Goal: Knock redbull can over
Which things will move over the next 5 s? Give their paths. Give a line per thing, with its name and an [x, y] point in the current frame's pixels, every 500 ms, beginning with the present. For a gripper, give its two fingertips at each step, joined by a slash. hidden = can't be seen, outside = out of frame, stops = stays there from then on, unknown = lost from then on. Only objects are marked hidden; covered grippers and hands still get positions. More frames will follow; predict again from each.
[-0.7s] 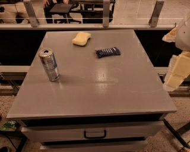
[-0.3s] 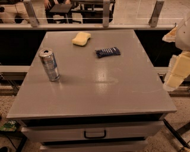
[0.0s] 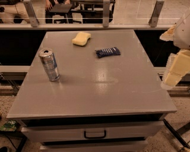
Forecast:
silver and blue Red Bull can: [49, 64] [49, 64] [49, 64] [49, 64] [49, 64] [49, 64] [49, 64] [49, 65] [49, 65] [50, 65] [57, 59]
robot gripper: [165, 87]/[161, 38] [148, 85]/[143, 35] [127, 84]/[123, 34] [102, 84]/[101, 35] [76, 85]/[80, 37] [60, 83]/[66, 40] [49, 81]/[57, 42] [42, 77]/[50, 44] [40, 72]/[46, 51] [40, 67]/[44, 54] [48, 61]/[52, 48]

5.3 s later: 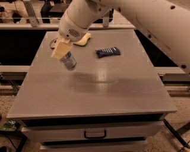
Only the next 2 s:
silver and blue Red Bull can: [63, 54] [72, 54] [79, 56] [81, 58] [81, 60]
robot gripper: [54, 57]/[58, 44] [65, 59]/[65, 45] [73, 62]/[71, 48] [76, 65]/[72, 52] [77, 68]/[72, 54]

